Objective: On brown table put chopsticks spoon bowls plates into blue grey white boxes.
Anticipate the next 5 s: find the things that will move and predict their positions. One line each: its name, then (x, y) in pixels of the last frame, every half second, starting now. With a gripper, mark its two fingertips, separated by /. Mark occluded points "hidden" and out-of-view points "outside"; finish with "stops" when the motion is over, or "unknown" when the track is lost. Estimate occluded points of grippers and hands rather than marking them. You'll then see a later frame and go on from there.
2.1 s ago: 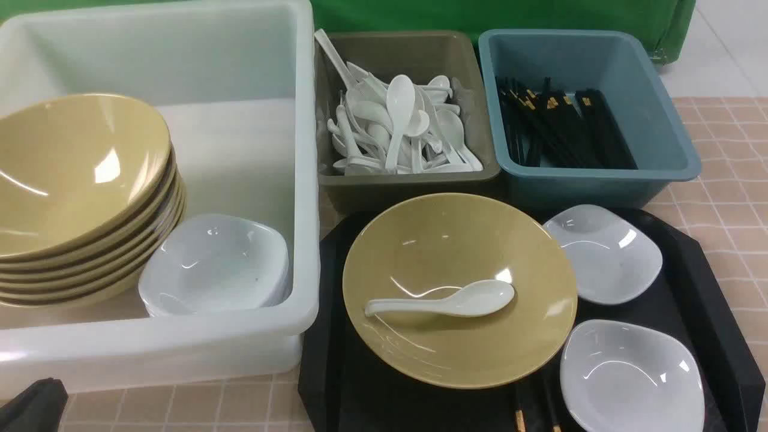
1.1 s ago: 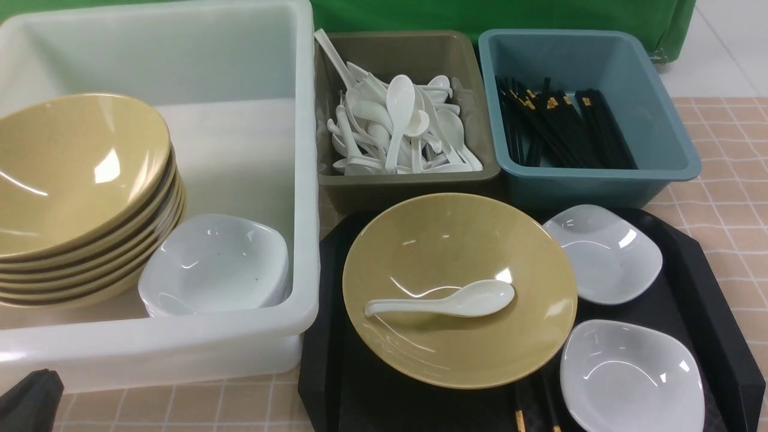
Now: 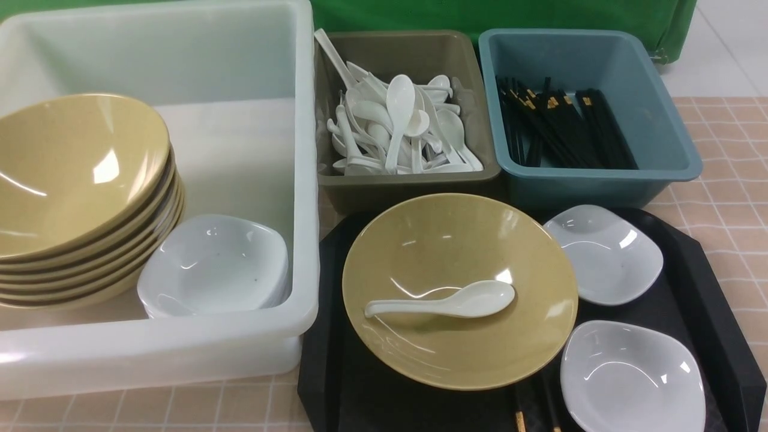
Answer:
white soup spoon: (446, 301) (446, 301) (446, 301) (446, 301) (442, 299) (424, 216) (406, 133) (402, 116) (402, 116) hidden hidden
robot's left gripper: outside outside (355, 199)/(355, 199) (411, 254)/(429, 284) (404, 307)/(408, 316) (445, 115)/(447, 117) (353, 103)/(385, 119) (366, 193)/(399, 212) (376, 209)/(397, 222) (388, 206)/(409, 216) (395, 235)/(418, 247)
robot's right gripper: outside outside outside (733, 370)/(736, 368) (732, 368)/(735, 366) (732, 361)/(737, 359) (732, 361)/(737, 358) (729, 357)/(734, 355) stops

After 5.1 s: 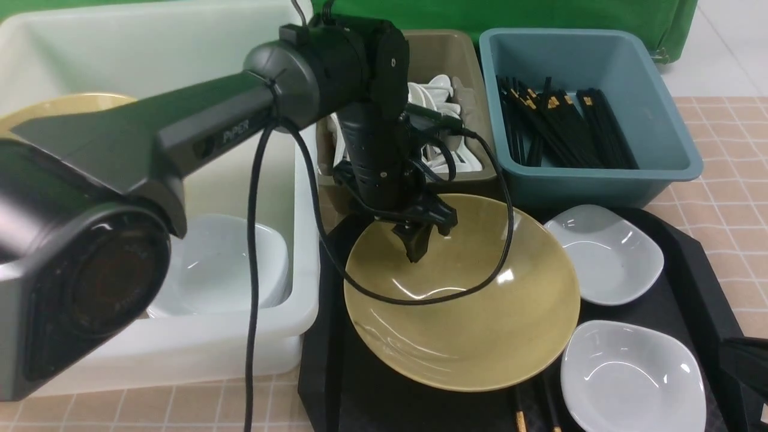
large yellow bowl: (462, 293) (473, 283) (317, 48) (72, 117) (64, 154) (58, 169) stops
small white dish: (631, 379) (631, 379) (631, 379) (631, 379) (631, 379) (631, 379) (631, 379) (619, 349) (589, 273) (559, 197) (322, 232)
robot's left gripper: (396, 242)/(418, 254) (412, 212)/(412, 212) outside outside outside outside (84, 325)/(84, 325) (84, 310)/(84, 310) (3, 293)/(3, 293) outside outside
robot's right gripper: (726, 358)/(734, 354) (726, 358)/(735, 354) (725, 358)/(735, 353) (725, 358)/(736, 353) (726, 351)/(739, 345) (639, 401)/(656, 386) (535, 334)/(566, 314) (652, 360)/(693, 339) (650, 381)/(675, 371) (617, 176)/(625, 173) (273, 178)/(280, 174)

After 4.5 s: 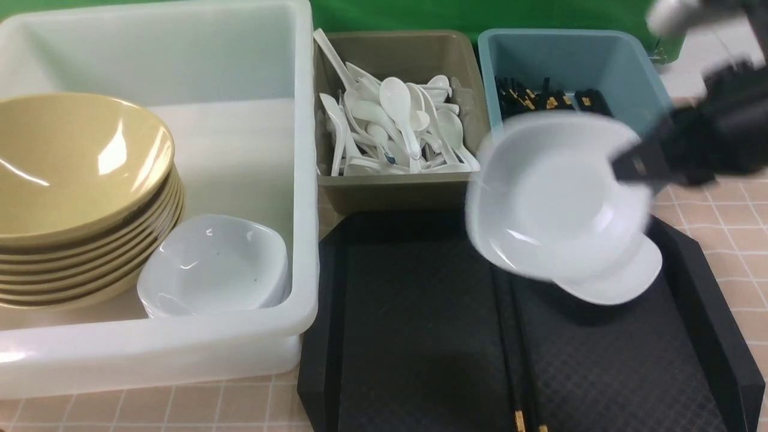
small white dish: (559, 197) (322, 232) (219, 256) (212, 265) stops
small white dish: (598, 254) (598, 254) (598, 254) (598, 254) (586, 276) (567, 243) (546, 196) (249, 181) (216, 262) stops
black chopstick with gold band: (527, 353) (527, 353) (527, 353) (527, 353) (527, 353) (527, 353) (527, 353) (527, 353) (527, 353) (521, 354) (506, 358)
robot's right gripper: (617, 176)/(625, 173) (273, 178)/(280, 174) (368, 232)/(388, 199) (617, 265)/(621, 263) (553, 282)/(557, 281) (603, 275)/(632, 268) (584, 181)/(589, 180) (265, 201)/(275, 194) (379, 209)/(407, 184) (525, 336)/(563, 317) (491, 380)/(519, 358)

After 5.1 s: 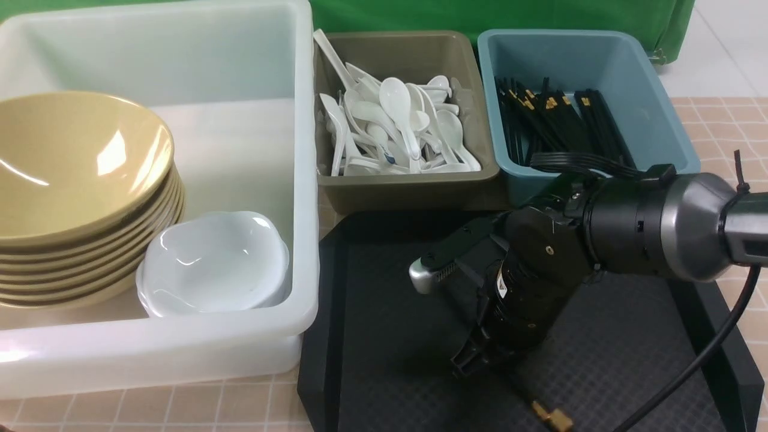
black chopstick with gold band: (490, 349) (502, 277) (515, 220) (528, 164) (538, 124) stops
black chopstick with gold band: (502, 358) (515, 288) (528, 228) (540, 171) (548, 128) stops
robot's left gripper: outside outside outside outside outside outside outside outside outside outside (65, 390)/(65, 390)
robot's right gripper: (495, 374)/(506, 364) (485, 294)/(491, 288) outside (602, 3)/outside (680, 181)/(685, 178) (714, 357)/(718, 355) outside outside stops

